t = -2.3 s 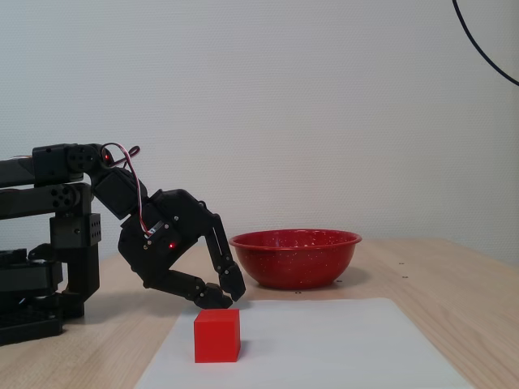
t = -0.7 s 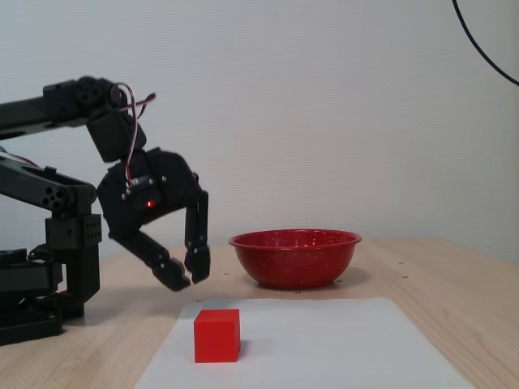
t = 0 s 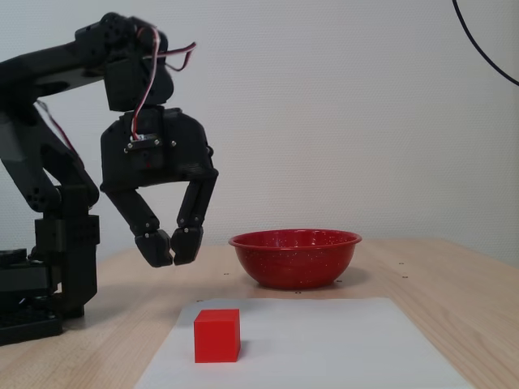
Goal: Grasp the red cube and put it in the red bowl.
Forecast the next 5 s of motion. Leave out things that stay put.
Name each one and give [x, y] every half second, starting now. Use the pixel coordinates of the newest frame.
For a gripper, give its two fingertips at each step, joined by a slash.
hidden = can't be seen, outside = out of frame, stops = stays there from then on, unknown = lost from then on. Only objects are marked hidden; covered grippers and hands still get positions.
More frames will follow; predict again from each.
black robot gripper: [168, 264]/[177, 264] [165, 263]/[192, 263] [138, 275]/[241, 272] [147, 300]/[254, 305] [153, 322]/[263, 332] [164, 331]/[272, 343] [167, 335]/[275, 348] [170, 338]/[277, 352] [168, 337]/[275, 352] [171, 336]/[274, 350] [182, 334]/[273, 342]

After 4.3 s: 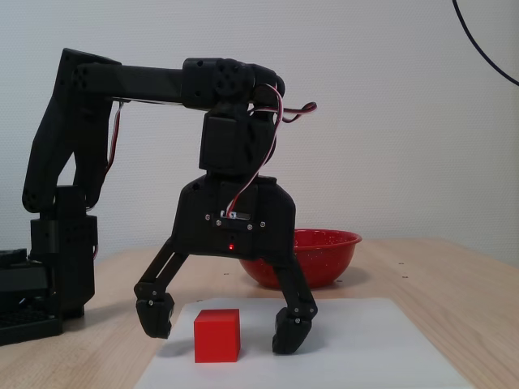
red cube: [217, 336] [217, 336] [217, 336] [217, 336] [216, 334] [228, 300] [266, 218] [280, 176] [266, 193] [277, 208] hidden
black robot gripper: [167, 337]/[274, 353] [177, 335]/[273, 345] [183, 334]/[269, 341] [177, 338]/[257, 348] [184, 340]/[246, 349] [204, 310]/[252, 313] [245, 234]/[291, 226] [264, 194]/[298, 178] [251, 209]/[281, 194] [264, 225]/[293, 207] [266, 199]/[285, 187]

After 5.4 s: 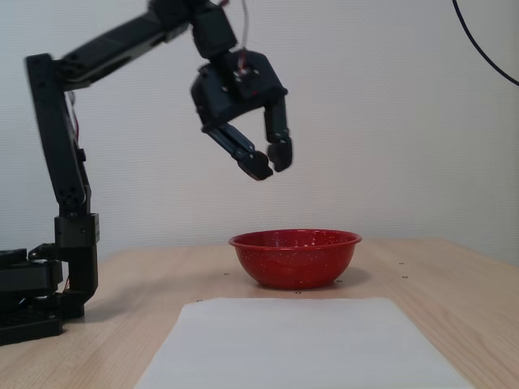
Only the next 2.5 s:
black robot gripper: [268, 177]/[278, 171] [246, 208]/[256, 202] [245, 263]/[255, 251] [239, 280]/[249, 270] [233, 298]/[242, 289] [228, 312]/[236, 304]

